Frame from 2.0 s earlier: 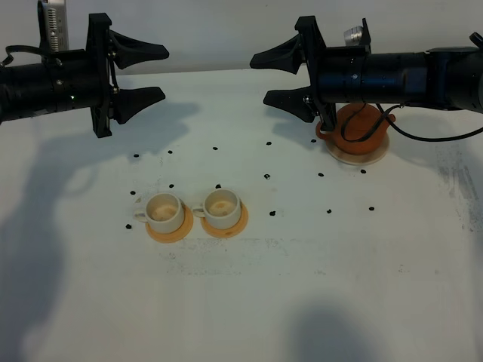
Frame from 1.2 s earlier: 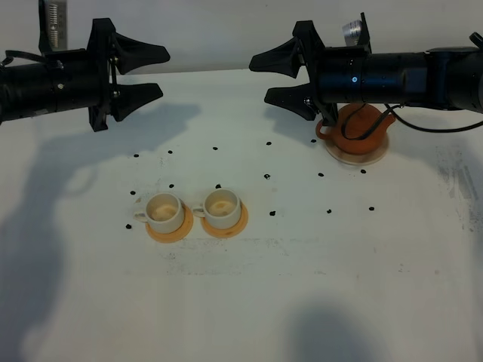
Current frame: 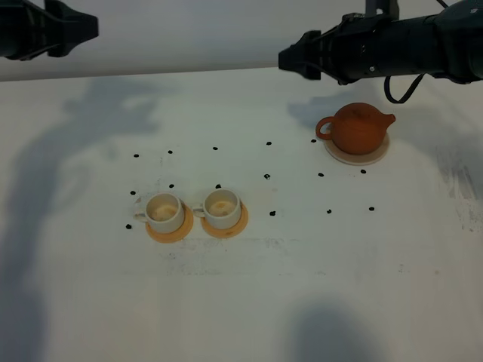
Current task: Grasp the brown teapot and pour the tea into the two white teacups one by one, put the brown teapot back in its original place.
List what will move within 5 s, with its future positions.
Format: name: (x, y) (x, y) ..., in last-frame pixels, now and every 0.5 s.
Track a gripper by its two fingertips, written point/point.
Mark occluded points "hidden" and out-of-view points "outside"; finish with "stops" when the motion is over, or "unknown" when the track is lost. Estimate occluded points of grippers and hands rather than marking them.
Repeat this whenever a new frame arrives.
left gripper: (98, 26)/(82, 35) (27, 42)/(7, 52) outside outside outside outside outside outside outside outside outside
right gripper: (279, 61)/(305, 73) (260, 85)/(285, 99) (260, 72)/(285, 89) (258, 80)/(284, 96) (238, 94)/(265, 111) (230, 117)/(256, 130) (232, 121)/(257, 134) (234, 120)/(259, 130) (235, 130)/(260, 138) (239, 128)/(264, 136) (246, 111)/(271, 121)

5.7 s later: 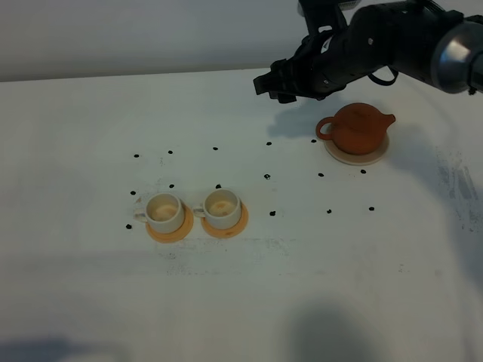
right gripper: (256, 87)/(281, 100) (267, 92)/(291, 105) (278, 98)/(300, 110) (281, 106)/(302, 118) (275, 114)/(295, 124) (274, 116)/(293, 127) (274, 119)/(294, 130) (275, 122)/(295, 135) (277, 126)/(297, 140) (279, 127)/(300, 142) (279, 128)/(300, 144)

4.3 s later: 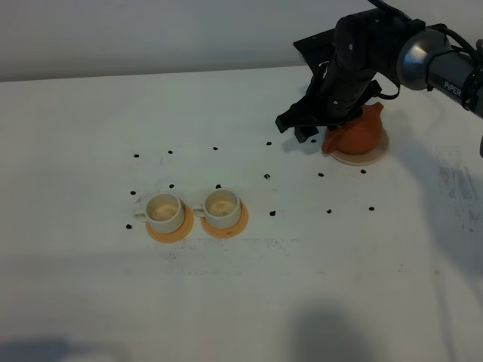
right gripper: (278, 125)/(299, 140) (280, 130)/(301, 146) (278, 124)/(299, 140) (258, 114)/(281, 124) (259, 114)/(284, 123) (268, 136)/(293, 145) (272, 138)/(298, 147) (275, 150)/(300, 158) (281, 155)/(306, 164) (288, 159)/(314, 166) (294, 163)/(320, 171)

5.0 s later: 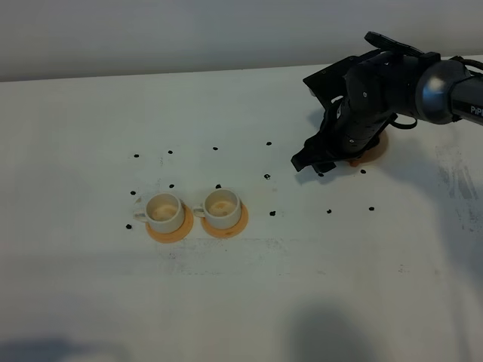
right gripper: (294, 164)/(320, 171) (299, 167)/(325, 174) (294, 152)/(320, 160) (306, 131)/(333, 142) (323, 133)/(351, 147) (327, 132)/(353, 146) (326, 130)/(352, 143) (327, 134)/(353, 148) (330, 134)/(355, 148) (330, 137)/(355, 151) (331, 138)/(358, 150)

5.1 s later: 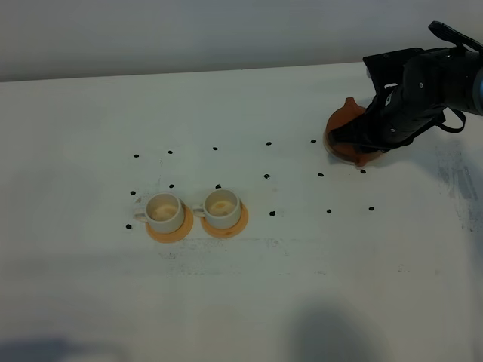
brown teapot: (354, 130) (353, 130) (350, 127) (348, 104) (324, 130) (300, 156) (278, 179) (265, 189) (264, 182) (249, 171) (222, 161)
right gripper: (331, 138)/(358, 150) (333, 141)/(362, 149) (333, 137)/(365, 144) (335, 121)/(364, 128) (324, 149)/(345, 150) (312, 176)/(326, 172) (301, 200)/(308, 190) (291, 206)/(297, 197) (290, 197)/(296, 188) (276, 184)/(281, 175) (251, 172)/(255, 163)

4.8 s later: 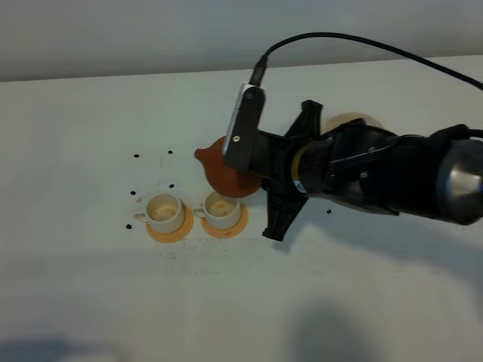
brown teapot: (234, 167) (209, 155) (195, 155) (189, 163) (189, 167) (187, 163) (186, 163) (185, 171) (188, 171) (194, 166) (197, 165)
right gripper: (263, 179)/(267, 170) (239, 164)/(242, 155) (225, 161)/(227, 152) (219, 166)/(219, 157) (218, 169)/(217, 160) (215, 164)/(213, 155) (214, 162)/(212, 153) (214, 166)/(209, 158) (215, 164)/(211, 156) (221, 160)/(216, 151) (224, 158)/(219, 150)

